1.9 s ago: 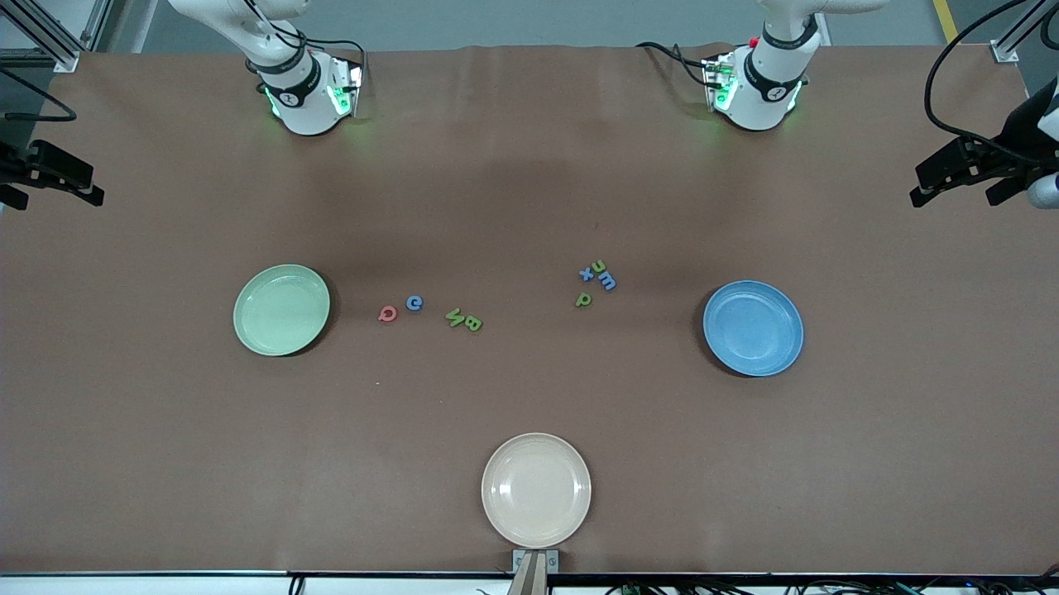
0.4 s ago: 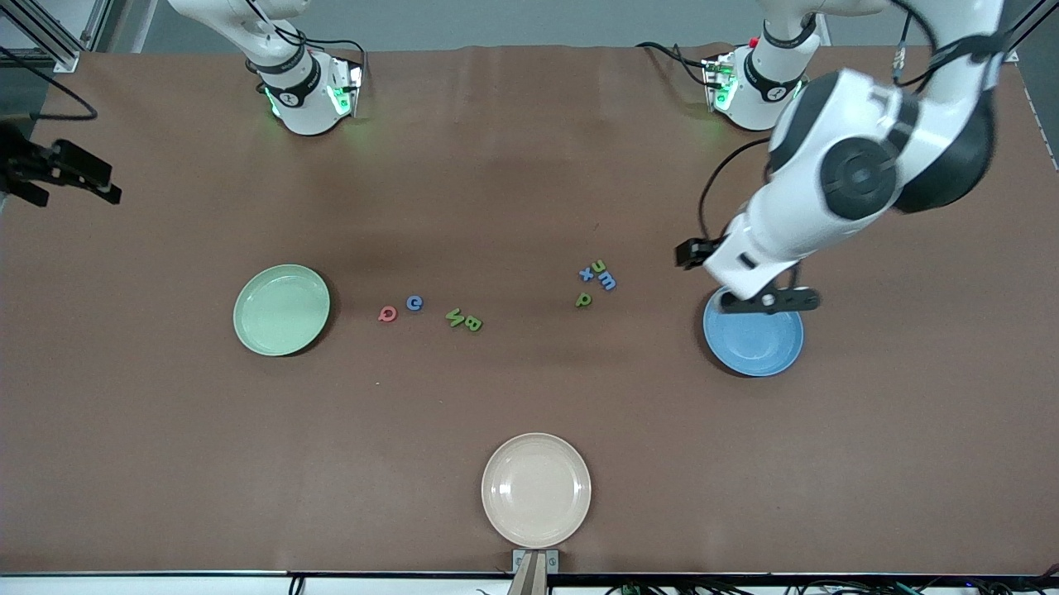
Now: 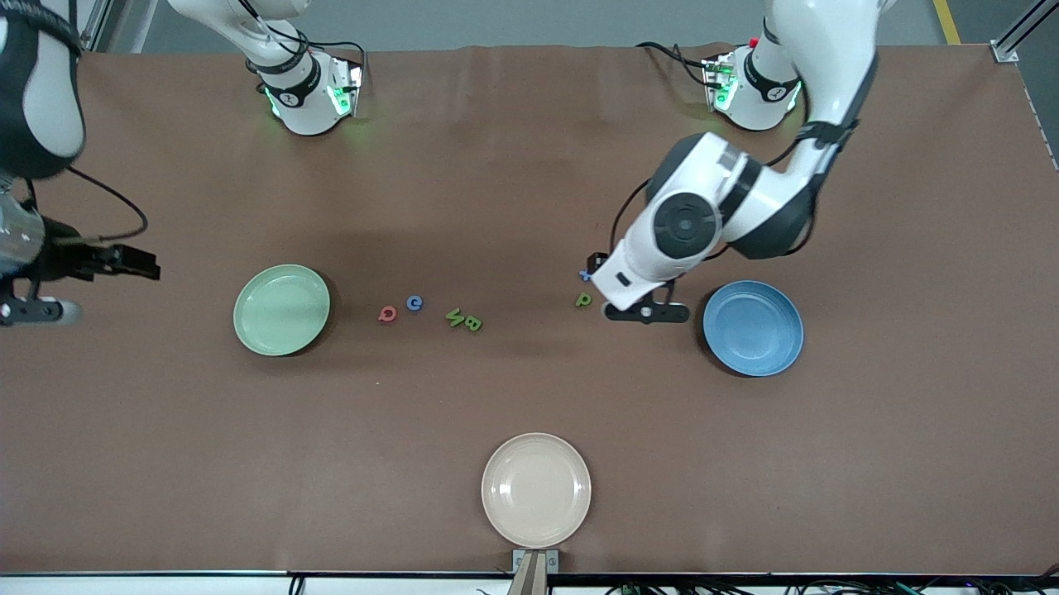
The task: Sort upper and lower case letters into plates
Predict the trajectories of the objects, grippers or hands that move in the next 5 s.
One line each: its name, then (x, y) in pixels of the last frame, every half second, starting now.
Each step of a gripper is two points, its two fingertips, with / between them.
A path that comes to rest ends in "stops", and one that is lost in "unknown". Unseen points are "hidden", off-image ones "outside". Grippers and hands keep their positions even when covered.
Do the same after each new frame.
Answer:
robot's left gripper: (604, 273)/(653, 275) (562, 287)/(606, 290) (562, 296)/(604, 300) (568, 300)/(600, 305) (572, 301)/(597, 305) (577, 301)/(596, 304) (581, 301)/(594, 303) (587, 297)/(599, 298) (618, 306)/(631, 308) (703, 329)/(716, 332) (752, 329)/(765, 332)
robot's right gripper: (95, 273)/(156, 272) (173, 298)/(222, 315) (288, 308)/(319, 343) (345, 325)/(368, 360) (376, 314)/(397, 348) (371, 302)/(390, 332) (380, 301)/(397, 325) (383, 300)/(398, 324) (385, 305)/(397, 322) (364, 309)/(373, 322) (265, 305)/(278, 315)

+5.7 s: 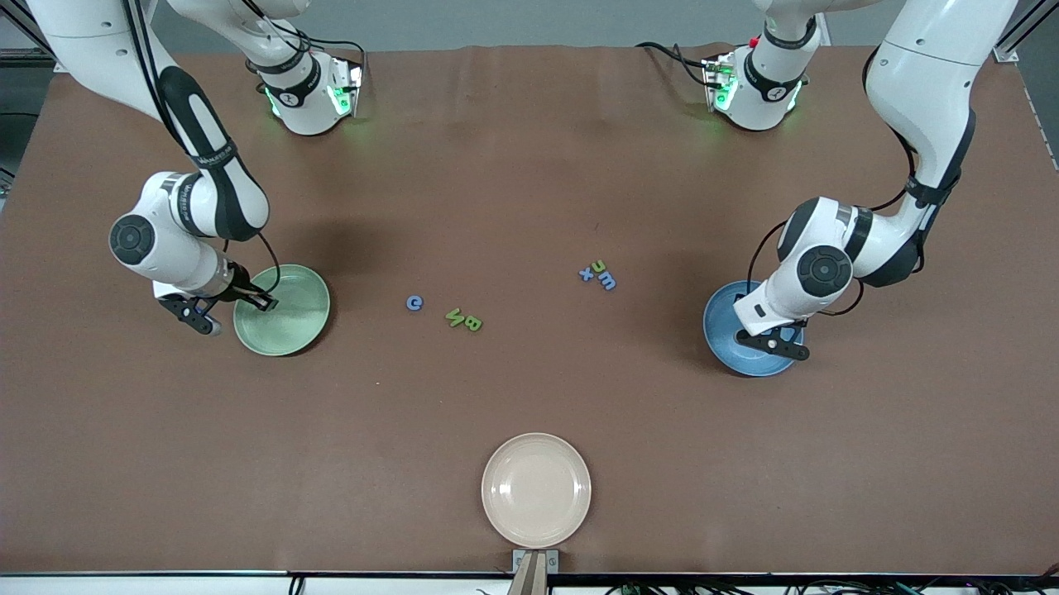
robot's left gripper: (753, 319)/(766, 323) (734, 316)/(770, 325) (668, 309)/(710, 293) (604, 299)/(639, 276) (589, 283)/(621, 260) (592, 286)/(623, 264) (596, 288)/(619, 272) (599, 286)/(612, 277) (603, 289)/(612, 282) (656, 309)/(667, 303) (731, 329)/(743, 324)
robot's right gripper: (262, 296)/(274, 304) (254, 293)/(281, 311) (317, 292)/(346, 321) (396, 286)/(421, 316) (406, 289)/(429, 316) (414, 296)/(427, 311) (405, 300)/(414, 311) (312, 309)/(324, 318) (281, 303)/(294, 312) (284, 299)/(298, 308) (262, 291)/(298, 314)

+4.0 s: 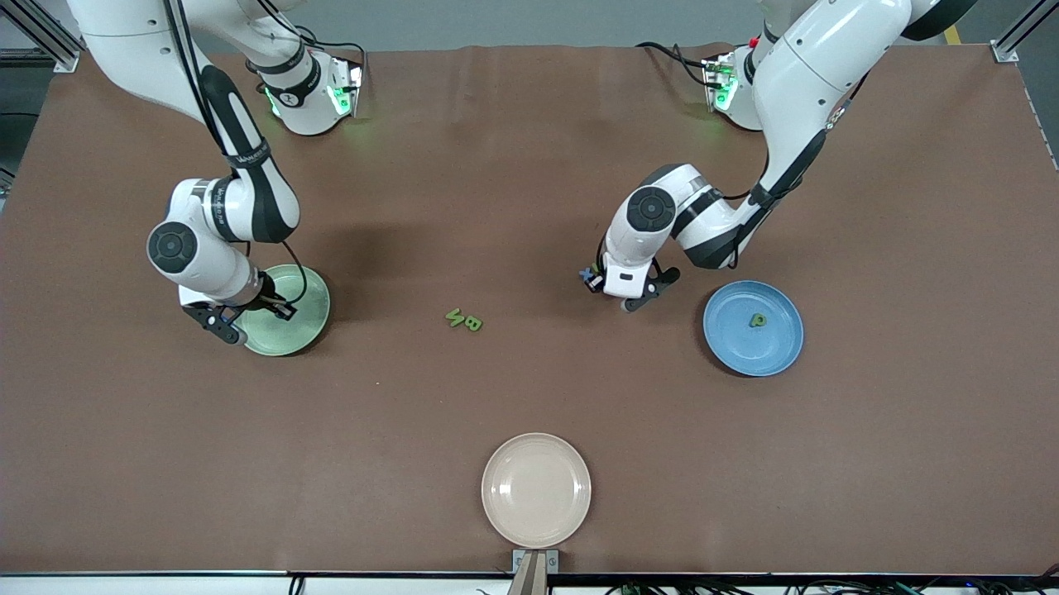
green letter N: (455, 317) (455, 317) (455, 317) (455, 317) (455, 317) (455, 317) hidden hidden hidden (336, 313) (326, 309)
robot's left gripper: (602, 288)/(611, 281) (651, 307)/(661, 300) (728, 329)/(740, 324) (732, 325)/(744, 321) (732, 321)/(745, 317) (710, 322)/(746, 313) (659, 303)/(702, 295) (600, 264)/(642, 260) (591, 254)/(631, 252) (590, 260)/(629, 258) (592, 262)/(628, 261)
robot's right gripper: (280, 304)/(292, 313) (285, 300)/(298, 308) (261, 291)/(297, 313) (352, 294)/(384, 325) (414, 318)/(437, 352) (443, 307)/(464, 341) (445, 303)/(465, 334) (451, 312)/(460, 325) (417, 311)/(425, 324) (305, 311)/(316, 321) (288, 301)/(299, 310)

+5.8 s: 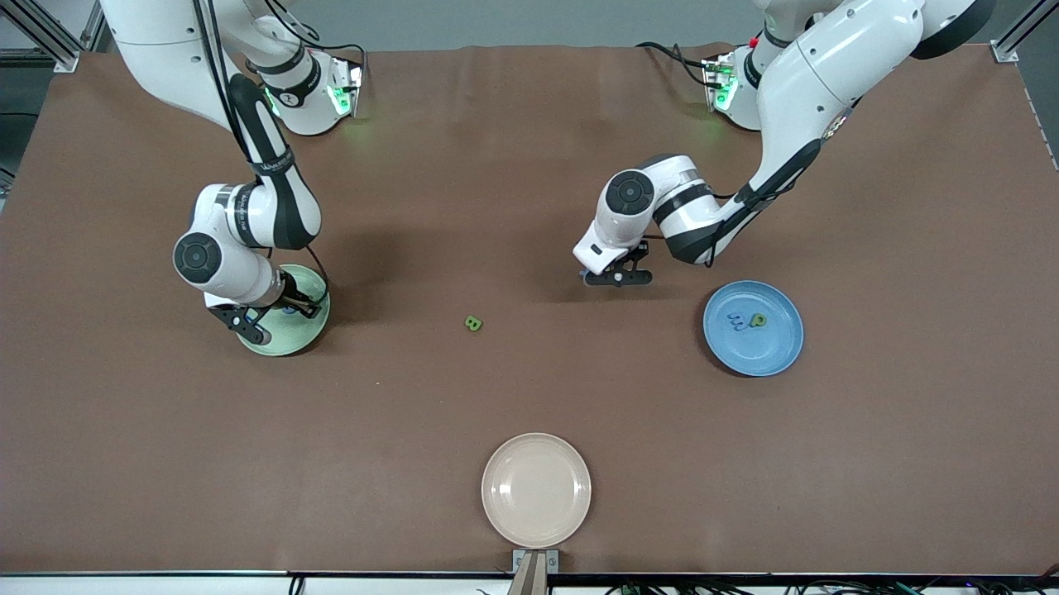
green letter B: (473, 324) (473, 324) (473, 324) hidden (473, 324) hidden hidden hidden hidden (266, 328) (269, 327)
robot's left gripper: (596, 264)/(619, 263) (597, 267)/(620, 267) (596, 272)/(619, 272) (599, 273)/(615, 272) (602, 273)/(613, 273) (635, 294)/(648, 293) (716, 320)/(729, 320) (766, 332)/(780, 333) (769, 328)/(782, 329) (769, 327)/(782, 328) (762, 329)/(792, 332)
robot's right gripper: (298, 296)/(316, 309) (299, 299)/(332, 327) (410, 298)/(437, 330) (453, 304)/(476, 336) (457, 307)/(484, 334) (463, 309)/(490, 330) (474, 318)/(486, 327) (429, 325)/(442, 334) (311, 332)/(326, 339) (252, 321)/(267, 327) (260, 318)/(274, 324)

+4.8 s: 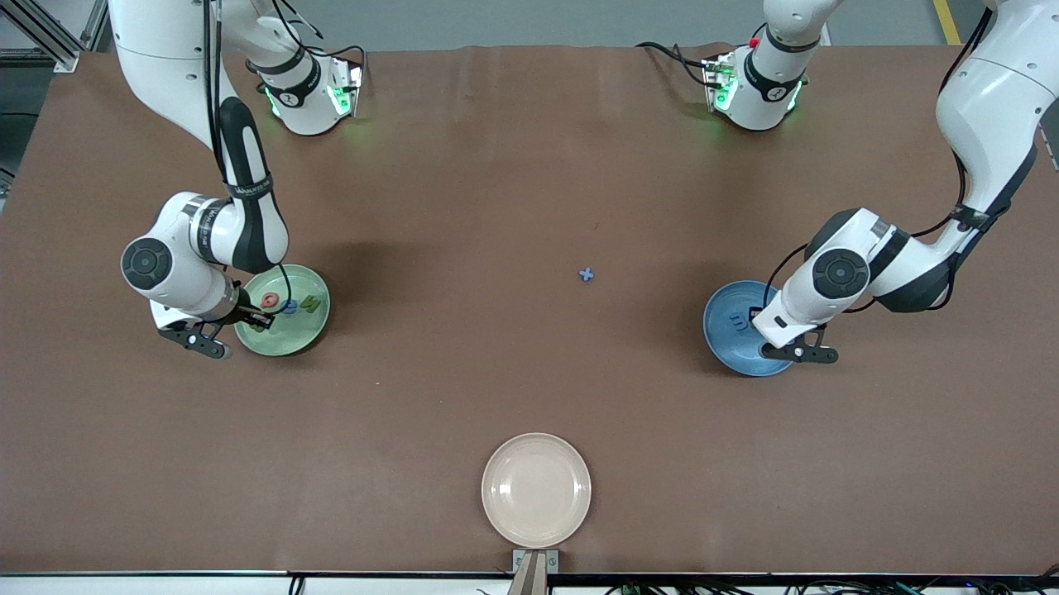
robot's left gripper: (768, 328)/(786, 329) (737, 321)/(785, 324) (638, 292)/(682, 282) (583, 290)/(615, 264) (573, 278)/(603, 253) (576, 280)/(605, 256) (577, 278)/(601, 259) (578, 278)/(596, 264) (580, 277)/(590, 270) (585, 285)/(593, 278) (624, 301)/(633, 294)
robot's right gripper: (254, 318)/(269, 324) (260, 317)/(279, 324) (242, 321)/(282, 333) (143, 337)/(194, 346) (65, 331)/(124, 338) (86, 330)/(142, 337) (89, 320)/(144, 326) (63, 303)/(124, 303) (59, 292)/(121, 291) (60, 280)/(123, 278) (45, 245)/(110, 242)

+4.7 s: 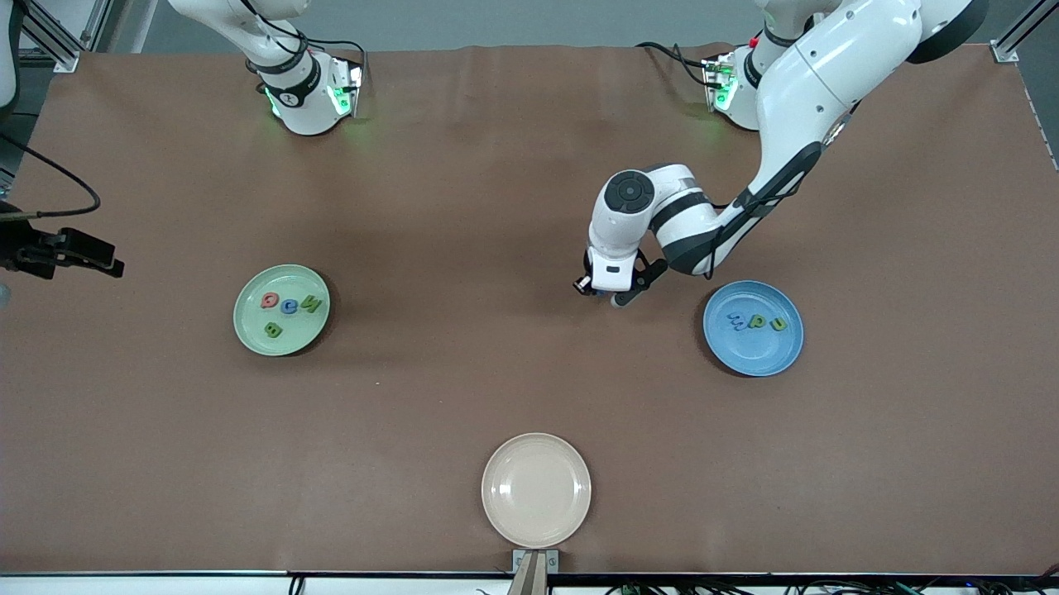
robot's left gripper: (592, 292)/(601, 285) (658, 306)/(668, 299) (743, 330)/(754, 325) (760, 353)/(772, 348) (750, 357)/(773, 348) (747, 365)/(789, 349) (748, 362)/(790, 346) (761, 353)/(805, 340) (816, 314)/(865, 305) (903, 249)/(957, 243) (921, 245)/(979, 240)
robot's right gripper: (56, 273)/(119, 271) (41, 233)/(107, 230) (24, 198)/(93, 195) (14, 194)/(86, 191) (18, 172)/(89, 168) stops

